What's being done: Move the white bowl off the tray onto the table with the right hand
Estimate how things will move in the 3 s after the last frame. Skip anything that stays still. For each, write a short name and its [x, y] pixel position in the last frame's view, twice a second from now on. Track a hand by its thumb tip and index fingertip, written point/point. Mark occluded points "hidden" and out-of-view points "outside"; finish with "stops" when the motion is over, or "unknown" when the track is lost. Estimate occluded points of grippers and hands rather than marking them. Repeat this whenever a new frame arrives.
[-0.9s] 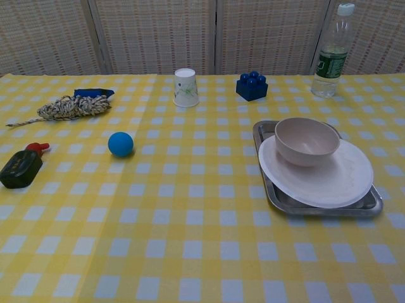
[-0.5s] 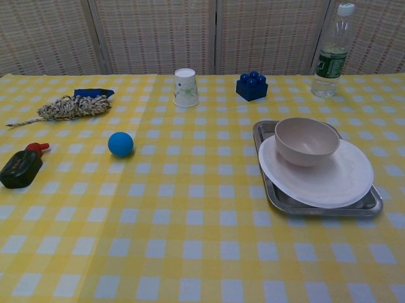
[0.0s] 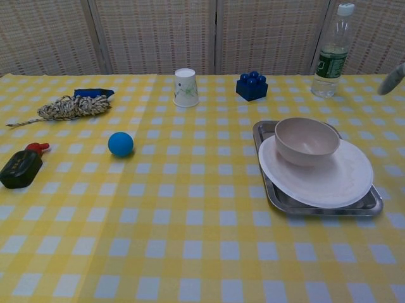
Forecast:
white bowl: [307, 141] [307, 141] [307, 141] [305, 137] [249, 122] [213, 157] [216, 160]
right robot hand: [404, 139]/[381, 92] [356, 167]/[333, 134] [328, 158]/[324, 150] [319, 151]/[317, 143] [269, 139]/[267, 133] [239, 169]/[199, 124] [315, 153]/[279, 102]

